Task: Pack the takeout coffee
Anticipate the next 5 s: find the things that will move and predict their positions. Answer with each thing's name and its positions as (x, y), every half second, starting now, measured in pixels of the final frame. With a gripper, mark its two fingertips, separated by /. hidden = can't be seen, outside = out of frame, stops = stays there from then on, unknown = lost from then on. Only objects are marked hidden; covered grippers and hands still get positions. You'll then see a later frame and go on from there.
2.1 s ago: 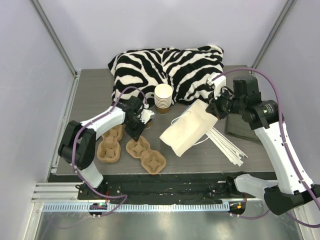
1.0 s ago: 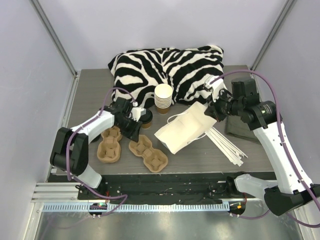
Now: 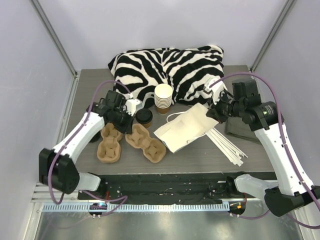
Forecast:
light blue paper bag: (186, 127) (189, 131) (184, 128) (183, 126) (181, 127) (179, 132) (177, 136) (175, 141) (174, 146) (173, 149) (174, 150)
brown pulp cup carrier: (146, 143) (130, 118) (138, 102) (165, 103) (175, 109) (176, 121) (176, 133) (176, 143) (174, 151) (172, 155) (173, 157)
robot's left gripper: (131, 132)/(131, 132) (113, 106)/(113, 106) (114, 86)/(114, 87) (148, 85)/(149, 85) (163, 91)/(163, 91) (175, 105)/(175, 106) (178, 121)/(178, 121) (177, 134)/(177, 135) (173, 147)/(173, 148) (174, 148)/(173, 149) (177, 142)/(173, 150)
robot's right gripper: (207, 114)/(207, 114) (206, 112)/(206, 111) (200, 107)/(201, 107) (200, 106)/(200, 106) (202, 107)/(202, 107) (203, 108)/(203, 108) (193, 112)/(193, 112) (188, 117)/(188, 117) (186, 122)/(186, 122) (185, 124)/(185, 124) (185, 126)/(185, 126)

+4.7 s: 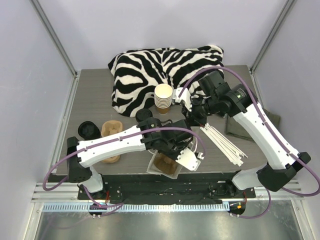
robot's left gripper: (174, 148)/(172, 151) (179, 139)/(174, 150) (182, 132)/(176, 148) (179, 138)/(175, 151) (181, 130)/(179, 146) (181, 127)/(180, 146) (177, 127)/(175, 149) (140, 98)/(153, 115) (128, 105)/(142, 111) (125, 109)/(137, 111) (122, 114)/(134, 113)
robot's right gripper: (185, 125)/(185, 125) (185, 127)/(185, 127) (185, 128)/(185, 128) (185, 128)/(185, 128) (186, 127)/(186, 127) (187, 128)/(187, 128) (190, 127)/(190, 127) (196, 131)/(198, 127) (194, 135)/(201, 117) (186, 129)/(186, 108) (177, 133)/(173, 117)

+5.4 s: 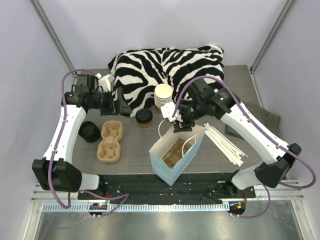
light blue paper bag: (175, 154) (175, 149) (178, 144) (181, 140) (181, 140) (181, 140) (182, 140) (182, 139) (180, 138) (180, 136) (182, 136)
brown pulp cup carrier: (178, 154) (175, 152) (177, 147) (180, 144) (180, 144) (180, 144) (180, 144) (179, 143) (179, 141) (179, 140) (180, 138)
coffee cup with black lid: (145, 119) (145, 119) (145, 119) (145, 119) (145, 119) (145, 119) (144, 117) (140, 117) (134, 123) (140, 117) (150, 105)
robot's left gripper: (118, 113)/(132, 111) (120, 108)/(134, 108) (133, 108)/(146, 115) (136, 108)/(149, 116) (138, 111)/(151, 118) (140, 111)/(151, 119) (140, 112)/(150, 118) (133, 106)/(144, 114) (129, 116)/(139, 124) (131, 106)/(142, 116) (140, 97)/(148, 112)
robot's right gripper: (174, 132)/(171, 123) (176, 126)/(176, 126) (187, 125)/(187, 125) (192, 126)/(192, 125) (192, 125)/(192, 125) (192, 125)/(192, 125) (191, 125)/(191, 124) (194, 126)/(194, 125) (192, 125)/(193, 124) (196, 122)/(196, 122) (195, 122)/(195, 122)

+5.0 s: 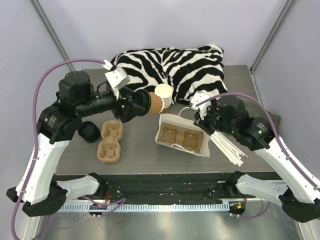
light blue paper bag: (182, 136) (181, 139) (180, 145) (176, 148) (172, 150) (171, 152) (169, 152) (169, 151) (169, 148) stops
brown pulp cup carrier: (181, 137) (177, 141) (173, 145) (171, 146) (170, 147) (168, 148) (166, 151) (165, 152) (166, 147) (168, 143) (171, 144)
coffee cup with black lid: (147, 103) (170, 126) hidden (173, 148) (172, 149) (170, 148) (168, 148) (168, 148) (168, 145) (164, 141) (162, 141)
robot's left gripper: (137, 95)/(145, 109) (163, 115)/(167, 132) (172, 132)/(169, 150) (174, 140)/(166, 154) (175, 149)/(164, 160) (173, 146)/(163, 159) (167, 142)/(161, 157) (167, 144)/(160, 158) (167, 143)/(162, 159) (163, 135)/(164, 151) (159, 130)/(164, 145)
robot's right gripper: (195, 122)/(195, 122) (191, 124)/(191, 124) (184, 130)/(184, 130) (180, 134)/(180, 134) (179, 135)/(179, 134) (177, 138)/(177, 138) (179, 137)/(179, 137) (179, 135)/(179, 135) (180, 131)/(180, 130) stops

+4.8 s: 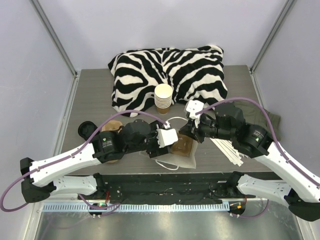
light blue paper bag: (170, 148) (169, 150) (168, 152) (168, 154) (168, 157) (169, 157) (168, 151) (170, 143) (171, 138) (172, 136) (173, 134)
brown pulp cup carrier: (171, 143) (169, 146) (168, 149) (168, 151) (166, 152) (165, 150) hidden hidden hidden hidden hidden
coffee cup with black lid: (162, 140) (161, 146) (159, 151) (161, 149) (168, 153) (171, 153) hidden hidden hidden hidden hidden
robot's left gripper: (162, 130)/(167, 146) (155, 134)/(159, 150) (160, 146)/(160, 161) (163, 143)/(161, 157) (172, 148)/(169, 162) (174, 148)/(170, 161) (176, 146)/(171, 159) (175, 142)/(171, 155) (179, 138)/(174, 151) stops
robot's right gripper: (180, 130)/(180, 129) (181, 136)/(181, 136) (180, 143)/(180, 143) (182, 148)/(182, 147) (181, 147)/(181, 147) (180, 148)/(180, 147) (177, 145)/(178, 144) (175, 136)/(175, 136) (178, 128)/(178, 128) (179, 130)/(181, 126) (180, 126)/(180, 125)

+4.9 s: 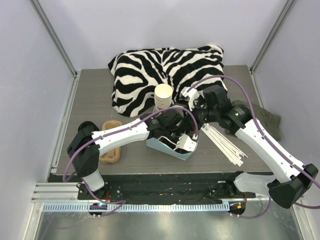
light blue paper bag: (173, 134) (173, 134) (172, 134) (171, 134) (170, 135) (169, 138) (168, 138) stops
robot's left gripper: (180, 137)/(174, 150) (179, 137)/(174, 149) (178, 135)/(173, 150) (177, 133)/(171, 150) (176, 132)/(170, 150) (176, 132)/(169, 149) (174, 131)/(168, 149) (175, 128)/(169, 147) (175, 123)/(169, 143) (167, 111)/(165, 132) (148, 87)/(157, 107)
robot's right gripper: (180, 127)/(181, 126) (179, 125)/(179, 124) (179, 124)/(179, 123) (179, 121)/(179, 121) (179, 120)/(179, 120) (179, 120)/(180, 119) (181, 117)/(181, 117) (181, 117)/(181, 117) (181, 117)/(182, 116) (181, 117)/(182, 116) (180, 120)/(180, 120)

